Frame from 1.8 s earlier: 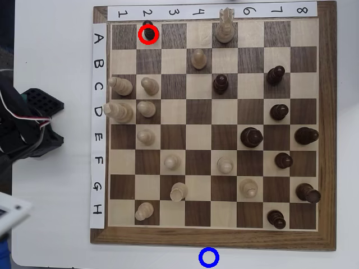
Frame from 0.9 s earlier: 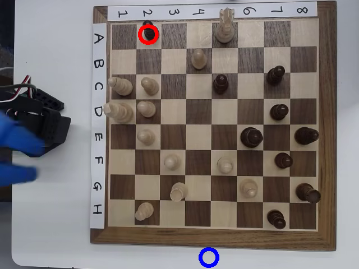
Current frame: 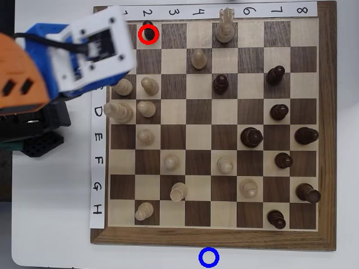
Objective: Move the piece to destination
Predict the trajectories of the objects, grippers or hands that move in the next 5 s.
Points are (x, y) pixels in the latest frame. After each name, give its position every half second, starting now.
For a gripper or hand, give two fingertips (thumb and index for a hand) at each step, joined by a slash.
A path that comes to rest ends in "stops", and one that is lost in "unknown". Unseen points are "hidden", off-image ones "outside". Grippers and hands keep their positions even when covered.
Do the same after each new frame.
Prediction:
black chess pawn: (149, 30) (149, 30) (149, 30) (149, 30) (149, 30) (149, 30) (148, 30) (145, 25) hidden hidden (196, 75)
gripper: (132, 53)/(132, 54) (135, 41)/(139, 52) (127, 28)/(136, 47) (128, 17)/(139, 35) (140, 12)/(151, 29) (146, 14)/(156, 30) (148, 10)/(157, 25) (144, 11)/(150, 20) (154, 29)/(156, 33) (169, 39)/(171, 45) (190, 53)/(191, 59)

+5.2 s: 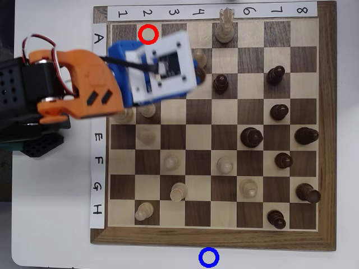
black chess pawn: (196, 75) hidden hidden hidden (243, 268) hidden (211, 267) (209, 262) stops
gripper: (205, 69)/(205, 76) (246, 128)/(245, 135) (266, 196)/(263, 202) (267, 248)/(264, 253) outside outside (230, 267)/outside (222, 263)/(219, 267) (219, 261)/(216, 264) (223, 252)/outside (233, 267)/outside

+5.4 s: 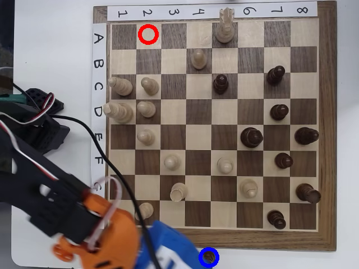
gripper: outside outside outside outside (15, 265)/(15, 265) (28, 245)/(28, 246) (38, 220)/(38, 220) (41, 212)/(41, 212) stops

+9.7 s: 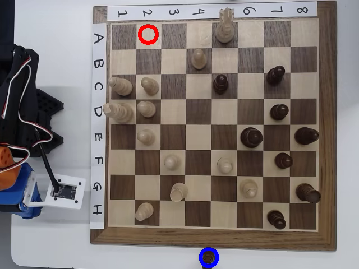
human hand: outside outside outside outside (179, 125)/(209, 154) (288, 166)/(349, 203) outside outside outside outside outside

